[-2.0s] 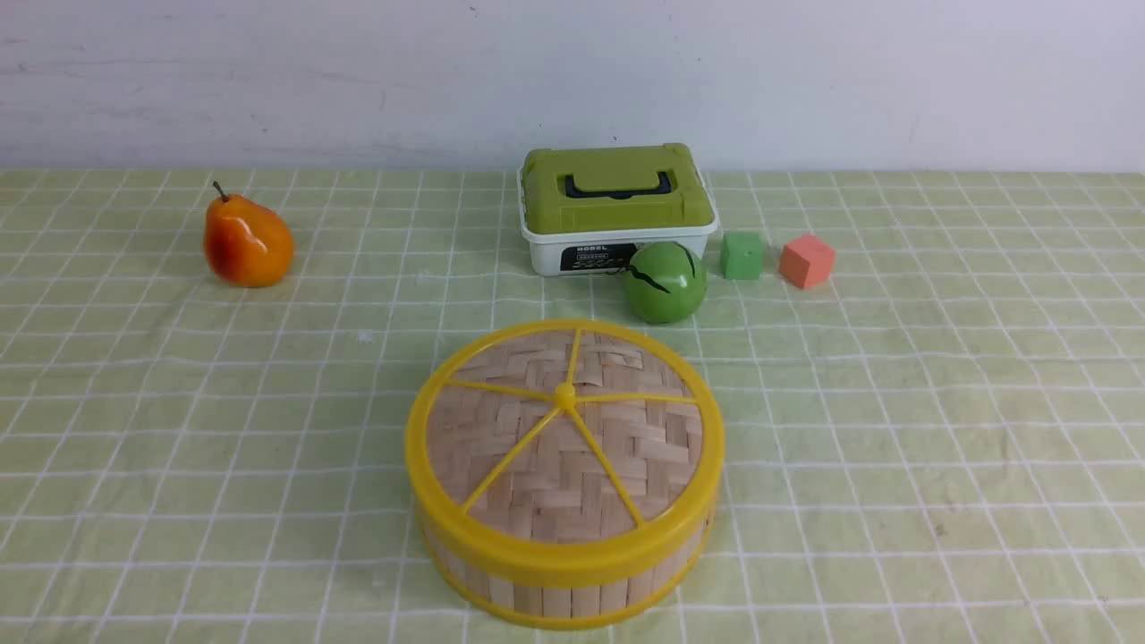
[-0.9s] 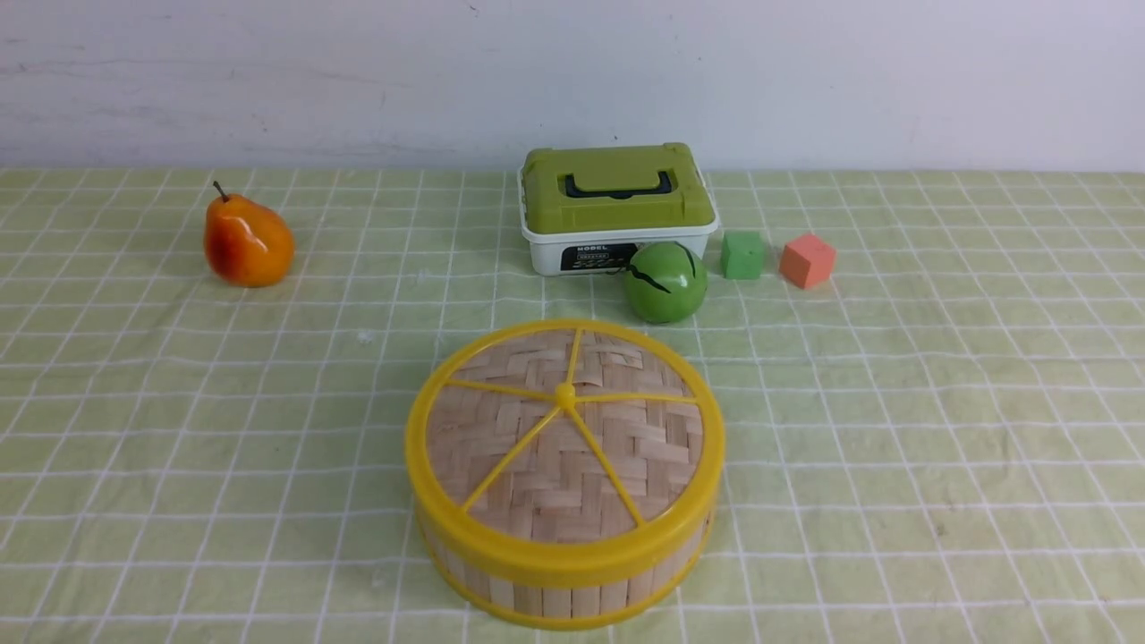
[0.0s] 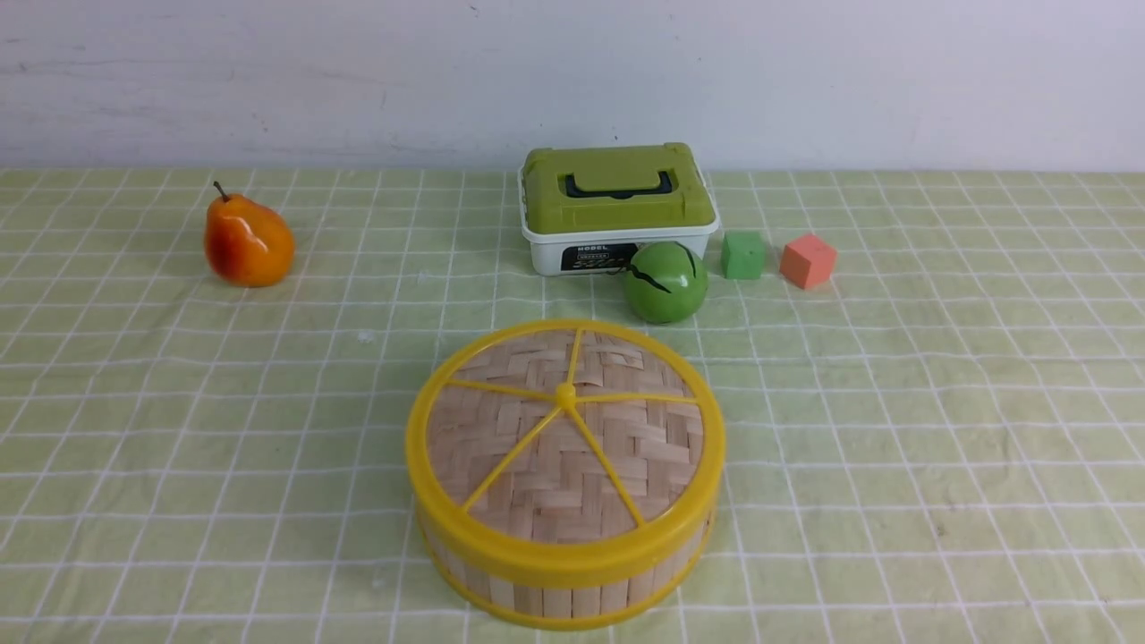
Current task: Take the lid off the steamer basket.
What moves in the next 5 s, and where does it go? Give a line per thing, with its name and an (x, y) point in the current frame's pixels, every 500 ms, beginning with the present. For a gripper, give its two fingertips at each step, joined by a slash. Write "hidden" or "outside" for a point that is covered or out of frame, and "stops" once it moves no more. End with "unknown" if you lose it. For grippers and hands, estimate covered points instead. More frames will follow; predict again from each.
yellow-rimmed woven steamer lid: (565, 447) (565, 447) (565, 447) (565, 447) (565, 447) (565, 447) (568, 438) (708, 382) (907, 367) (894, 485) (894, 485)
robot's right gripper: outside outside outside outside (706, 318)/(715, 313) (539, 389)/(587, 351) (553, 401)/(567, 389) (625, 225)/(637, 217) (960, 356)/(975, 351) (883, 435)/(907, 431) (981, 313)/(1028, 303)

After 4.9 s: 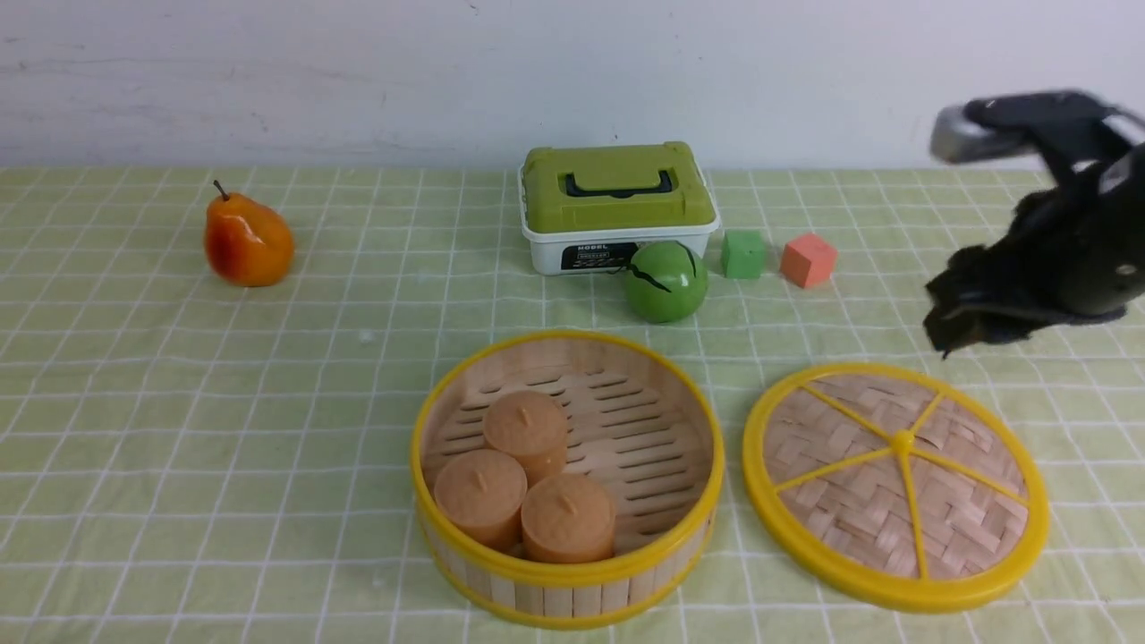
robot's right gripper: (933, 335)/(987, 324) outside outside outside outside outside outside stops

